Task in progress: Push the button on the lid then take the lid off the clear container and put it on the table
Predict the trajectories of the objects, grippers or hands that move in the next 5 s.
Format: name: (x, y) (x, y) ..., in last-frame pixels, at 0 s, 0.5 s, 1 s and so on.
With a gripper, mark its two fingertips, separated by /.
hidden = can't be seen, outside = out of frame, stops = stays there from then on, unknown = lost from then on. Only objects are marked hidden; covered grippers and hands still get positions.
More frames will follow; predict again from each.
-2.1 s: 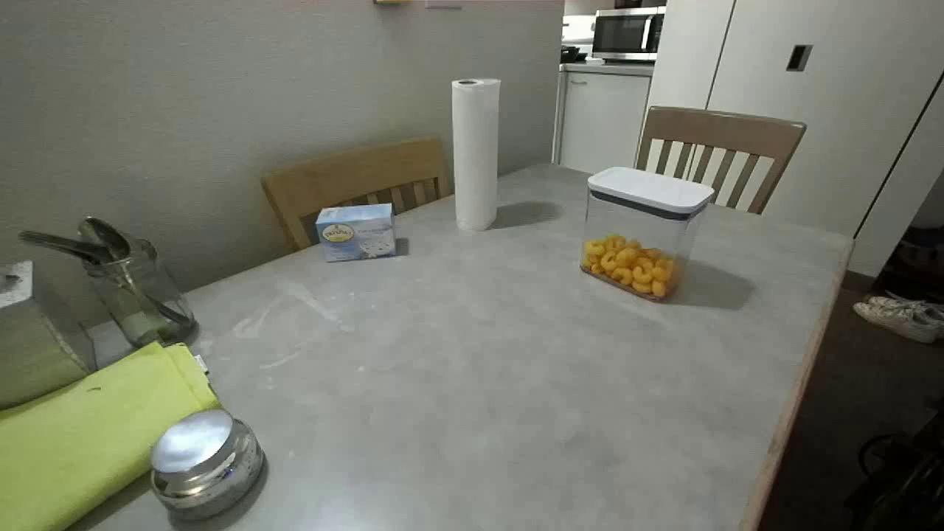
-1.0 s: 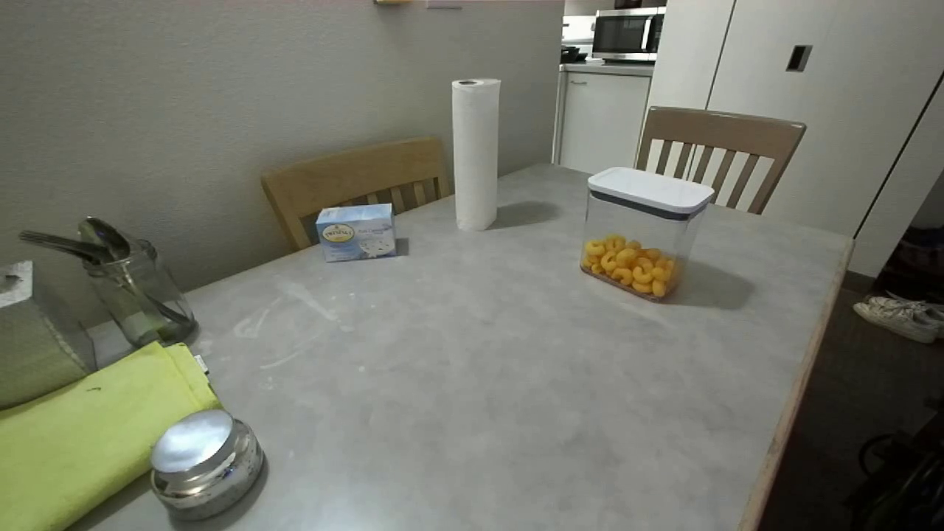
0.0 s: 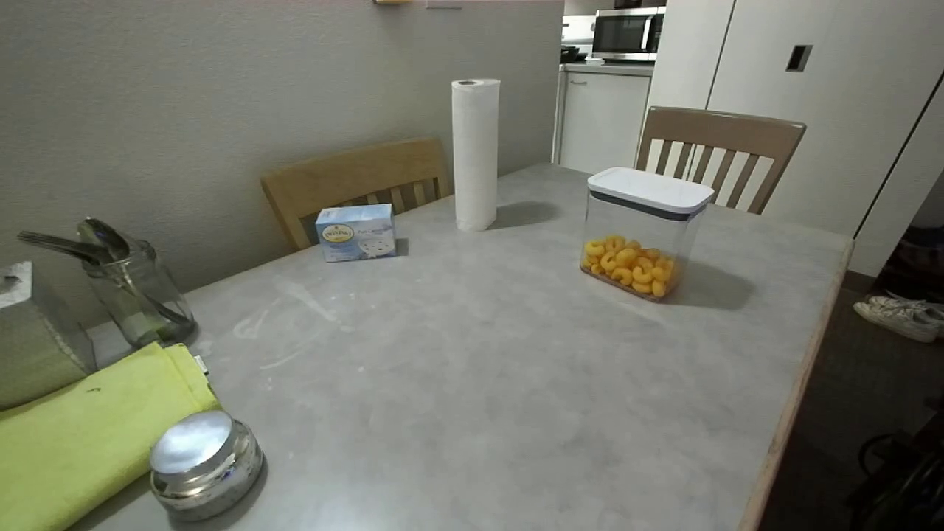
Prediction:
gripper: outside outside (839, 5)/(824, 21) (798, 67)/(785, 72) (778, 75)/(769, 73) (753, 99)/(738, 105) (699, 100)/(679, 107) (652, 112)/(636, 117) (634, 141)/(629, 144) (656, 156)/(656, 156) (654, 170)/(654, 170)

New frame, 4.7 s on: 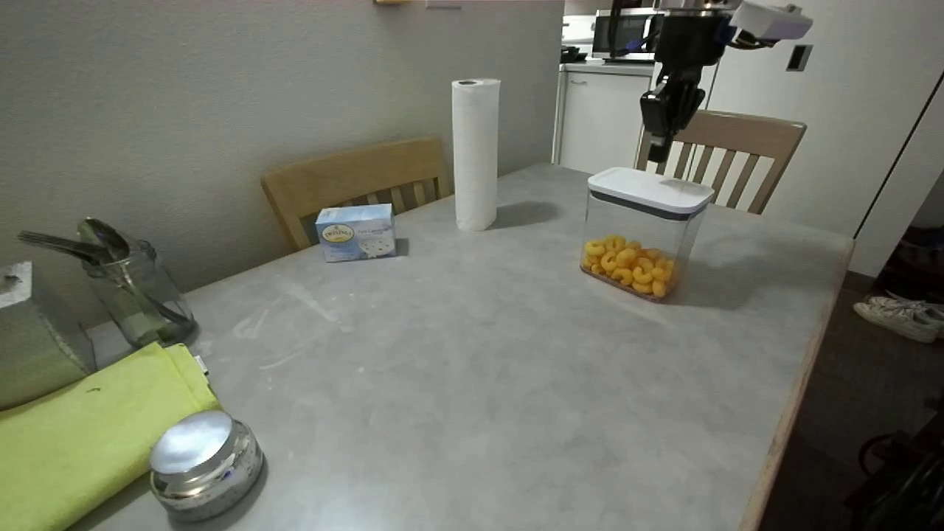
gripper: (657, 161)/(657, 161) (659, 180)/(659, 180) (664, 190)/(663, 190) (660, 187)/(660, 187) (660, 187)/(660, 187) (659, 189)/(659, 189) (662, 188)/(661, 188) (660, 169)/(657, 173) (662, 167)/(654, 177) stops

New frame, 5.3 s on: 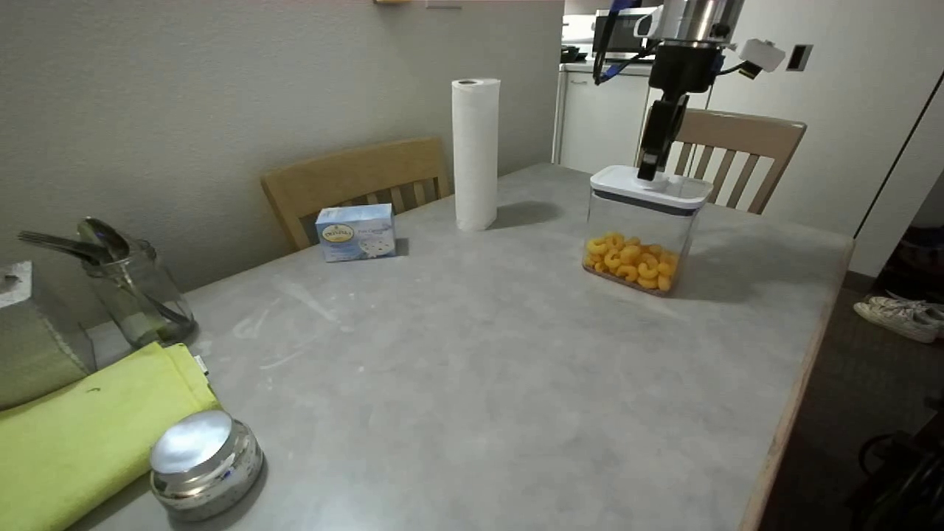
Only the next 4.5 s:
white rectangular lid: (649, 190) (648, 189) (647, 182) (641, 129) (614, 131) (585, 172) (573, 232) (564, 283) (558, 296) (558, 298)
gripper: (657, 166)/(646, 178) (649, 176)/(642, 185) (649, 170)/(641, 179) (645, 112)/(635, 121) (615, 111)/(604, 120) (584, 154)/(570, 166) (575, 213)/(562, 227) (563, 268)/(551, 284) (559, 277)/(546, 294) (561, 230)/(539, 256)

